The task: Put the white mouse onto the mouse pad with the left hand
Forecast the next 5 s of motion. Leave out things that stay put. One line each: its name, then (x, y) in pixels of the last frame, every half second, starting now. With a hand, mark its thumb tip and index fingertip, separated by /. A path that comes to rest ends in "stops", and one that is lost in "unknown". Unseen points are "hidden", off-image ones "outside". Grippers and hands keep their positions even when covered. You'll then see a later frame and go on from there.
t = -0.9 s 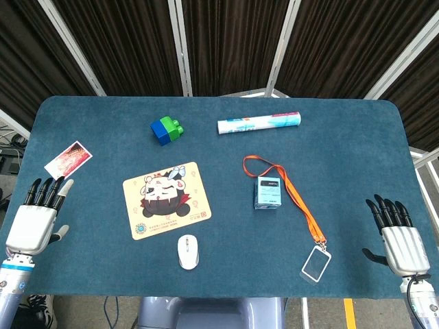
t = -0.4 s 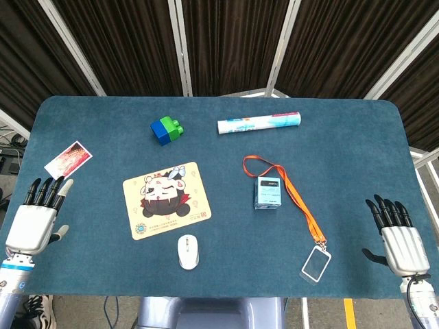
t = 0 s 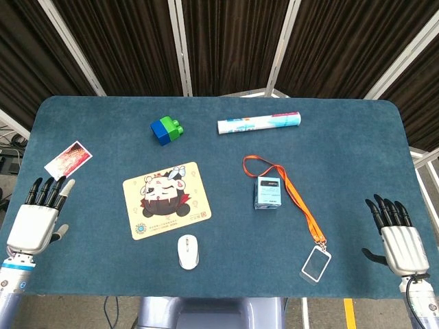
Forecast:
white computer mouse: (188, 252) (188, 252) (188, 252) (188, 252) (188, 252) (189, 252) (184, 235) (175, 203) (171, 195) (168, 194) (167, 194)
left robot hand: (67, 225)/(73, 180) (91, 227)/(117, 191) (146, 229)/(163, 222) (176, 245)/(198, 237) (180, 251)/(206, 245) (180, 251)/(205, 248) (175, 235)/(200, 231) (167, 204)/(190, 197) (162, 196)/(185, 189) (159, 195)/(182, 188) (157, 195)/(181, 186)

